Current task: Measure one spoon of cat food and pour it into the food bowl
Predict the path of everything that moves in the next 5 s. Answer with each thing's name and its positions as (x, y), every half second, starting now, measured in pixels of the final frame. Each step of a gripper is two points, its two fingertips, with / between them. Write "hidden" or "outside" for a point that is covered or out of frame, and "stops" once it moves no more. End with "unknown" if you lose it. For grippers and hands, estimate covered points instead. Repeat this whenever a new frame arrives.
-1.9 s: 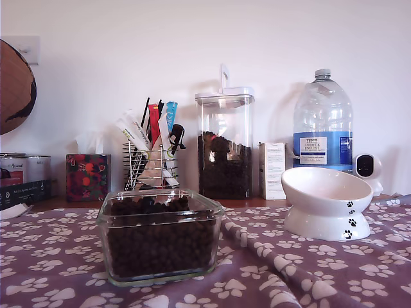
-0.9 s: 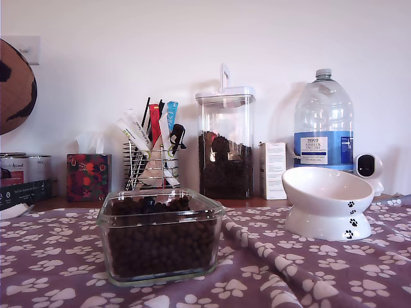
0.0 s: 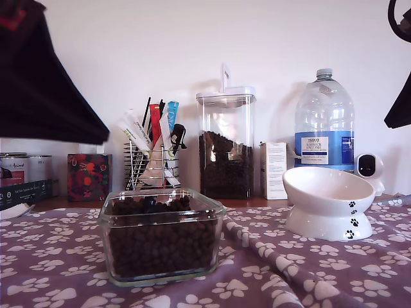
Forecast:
black measuring scoop: (155, 205) (155, 205) (155, 205) (155, 205) (155, 205) (158, 204) (167, 198) (164, 186) (148, 168) (132, 149) (115, 170)
left gripper: (103, 142)/(108, 134) (145, 167)/(161, 153) (136, 209)/(174, 170) (131, 197)/(179, 160) (129, 226)/(179, 193) (145, 228)/(181, 205) (148, 221)/(169, 209) (133, 204)/(145, 197) (101, 177)/(109, 170) (69, 149)/(74, 142) (53, 144)/(59, 139)
right gripper: (390, 127)/(385, 121) (390, 127)/(385, 121) (385, 119)/(380, 113) stops

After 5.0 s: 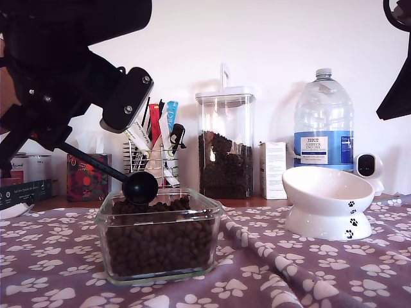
black measuring scoop: (113, 173) (137, 186) (144, 192) (128, 199) (121, 203) (120, 206) (118, 207) (111, 205) (107, 202) (112, 197) (110, 189)
square glass container of cat food: (159, 235) (159, 235) (161, 235) (160, 235) (157, 235) (152, 235) (145, 235) (135, 235) stops
left gripper: (53, 145)/(58, 140) (80, 154)/(87, 148) (88, 160)/(96, 155) (74, 173)/(82, 165) (62, 183)/(70, 174) (52, 192)/(60, 182) (42, 199)/(49, 189) (35, 198)/(42, 188) (31, 200)/(38, 188) (36, 194)/(42, 182) (38, 186)/(45, 176)

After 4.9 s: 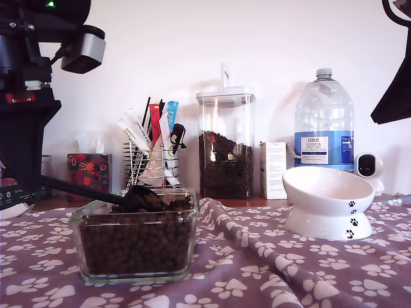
black measuring scoop: (105, 194) (127, 166) (166, 125) (200, 102) (246, 92) (293, 114) (294, 156) (300, 158) (293, 150) (302, 144) (302, 144)
left gripper: (32, 191)/(39, 181) (62, 163)/(71, 155) (113, 128)/(122, 119) (156, 108)/(163, 99) (206, 96)/(213, 88) (256, 118)/(263, 111) (256, 160)/(264, 154) (260, 162)/(265, 155) (252, 149)/(256, 143) (257, 137)/(263, 132) (255, 132)/(262, 127)
right gripper: (376, 123)/(371, 116) (376, 123)/(371, 116) (400, 132)/(395, 126) outside outside outside outside outside outside outside outside

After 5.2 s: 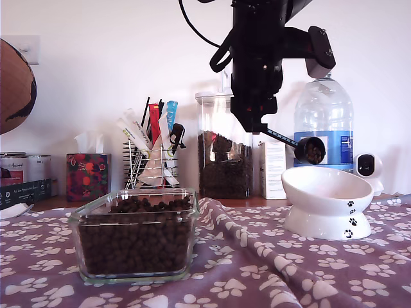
black measuring scoop: (297, 145) (294, 145) (295, 146) (292, 141) (296, 139) (298, 136) (298, 130) (302, 127) (310, 125) (304, 131) (292, 114)
left gripper: (249, 131)/(256, 126) (250, 129)/(256, 123) (250, 123)/(257, 118) (250, 118)/(256, 113) (254, 115)/(261, 111) (257, 112)/(264, 107) (257, 108)/(264, 103) (260, 105)/(268, 100) (267, 102)/(275, 98) (261, 111)/(269, 107) (248, 102)/(256, 97)

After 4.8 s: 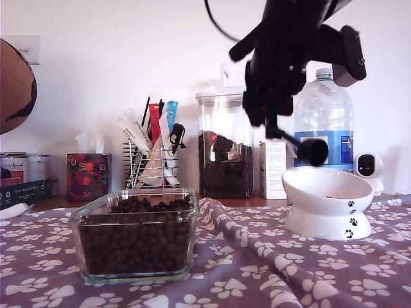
black measuring scoop: (301, 144) (280, 70) (261, 63) (227, 22) (188, 55) (149, 110) (117, 151) (109, 194) (121, 202) (128, 207) (128, 207)
left gripper: (256, 125)/(264, 121) (237, 67)/(244, 61) (216, 63)/(224, 56) (180, 33)/(188, 26) (137, 71)/(144, 63) (93, 128)/(99, 118) (54, 166)/(61, 155) (44, 207)/(52, 197) (50, 176)/(60, 171) (63, 124)/(72, 121) (64, 54)/(68, 50)
right gripper: outside (396, 51)/(390, 45) (379, 34)/(373, 27) (354, 30)/(350, 23) (350, 32)/(346, 25) (352, 35)/(347, 28) (356, 43)/(350, 36) (348, 64)/(342, 57) (341, 72)/(335, 66) (334, 67)/(328, 61) (353, 17)/(350, 10)

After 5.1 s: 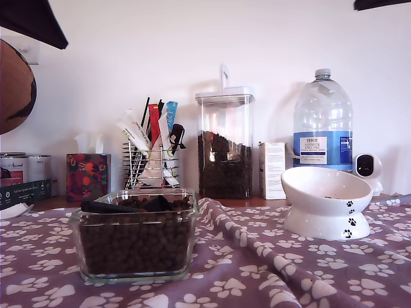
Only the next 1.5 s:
left gripper: (62, 48)/(67, 44) (14, 38)/(17, 33) outside outside

